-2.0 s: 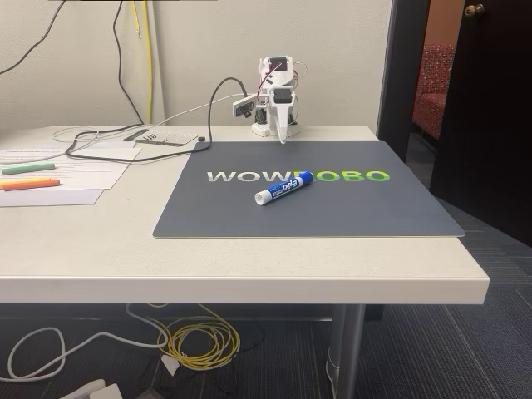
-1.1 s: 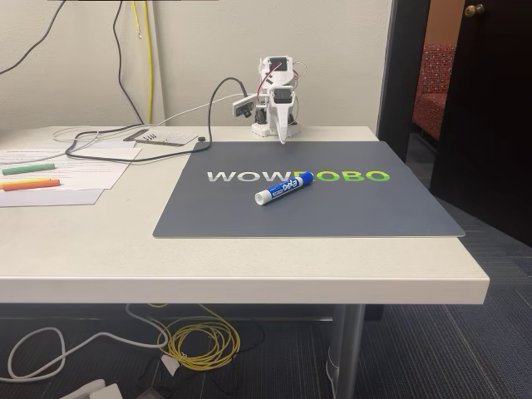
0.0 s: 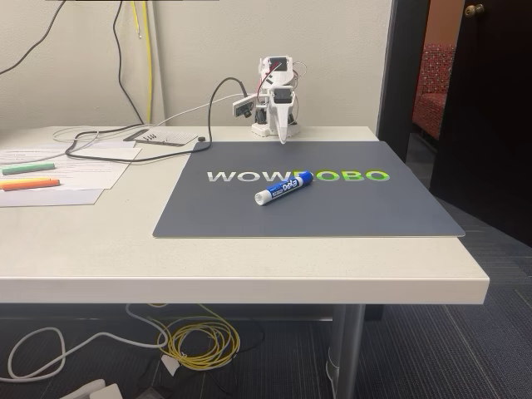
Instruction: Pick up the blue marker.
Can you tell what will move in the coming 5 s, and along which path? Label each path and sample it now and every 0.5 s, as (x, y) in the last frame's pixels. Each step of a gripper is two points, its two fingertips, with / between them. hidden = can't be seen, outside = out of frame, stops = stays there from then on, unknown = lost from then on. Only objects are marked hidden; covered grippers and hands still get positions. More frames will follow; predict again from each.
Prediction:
gripper: (283, 144)/(283, 144) (283, 144)/(283, 144) (279, 138)/(279, 138) (280, 123)/(281, 123) (283, 122)/(283, 122) (284, 137)/(284, 137) (282, 151)/(282, 151) (283, 159)/(285, 158) (283, 170)/(295, 170) (284, 178)/(298, 178) (285, 185)/(297, 185)

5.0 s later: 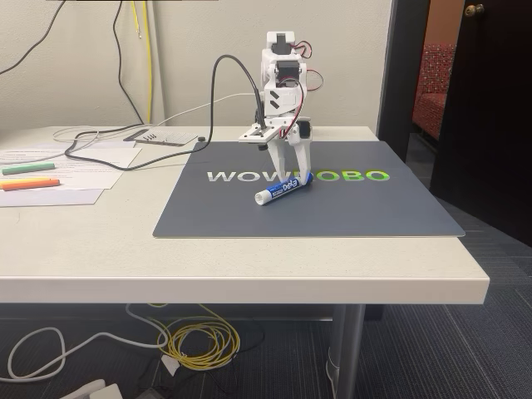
blue Expo marker: (284, 188) (286, 189) (286, 190) (288, 184) (294, 167) (301, 140) (308, 76) (286, 28) (275, 11) (273, 18) (270, 26)
gripper: (285, 185)/(297, 185) (286, 189)/(297, 189) (286, 192)/(294, 192) (286, 192)/(292, 192) (288, 187)/(293, 187) (304, 144)/(309, 143) (310, 85)/(313, 82) (289, 41)/(289, 37) (278, 24)/(277, 18) (273, 43)/(273, 38) (270, 37)/(270, 31)

